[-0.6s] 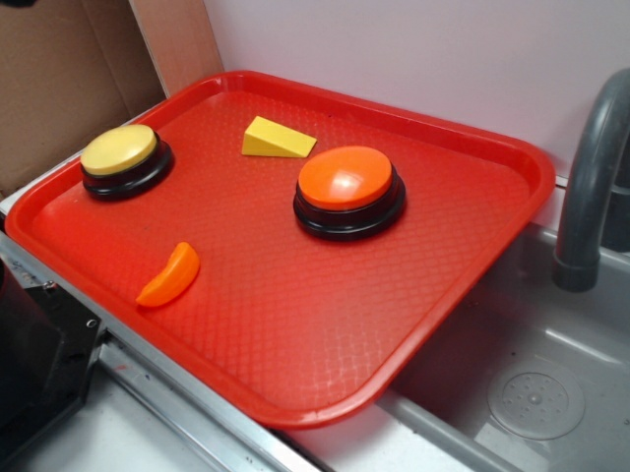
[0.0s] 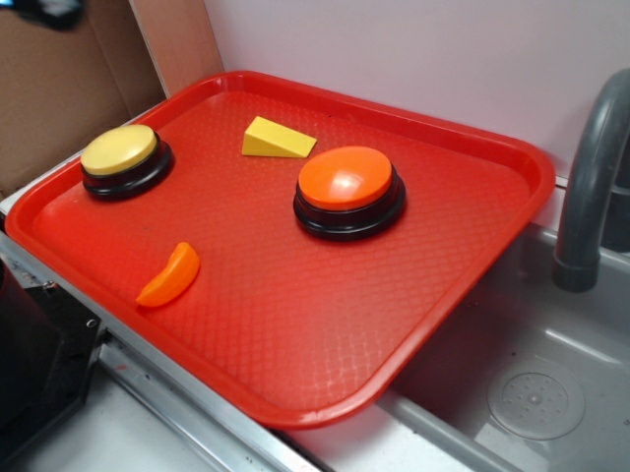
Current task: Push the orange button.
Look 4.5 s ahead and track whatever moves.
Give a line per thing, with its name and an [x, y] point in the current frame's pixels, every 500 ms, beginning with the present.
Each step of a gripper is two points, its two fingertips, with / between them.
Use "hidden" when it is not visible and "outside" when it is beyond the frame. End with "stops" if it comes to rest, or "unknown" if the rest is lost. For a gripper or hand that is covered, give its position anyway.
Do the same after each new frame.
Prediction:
robot's right gripper: [33, 28]/[84, 47] [259, 68]/[287, 106] [324, 93]/[346, 136] [327, 153]/[356, 198] [312, 138]/[342, 182] [320, 142]/[350, 184] [316, 167]/[345, 211] [290, 94]/[323, 134] [276, 78]/[314, 116] [263, 62]/[307, 95]

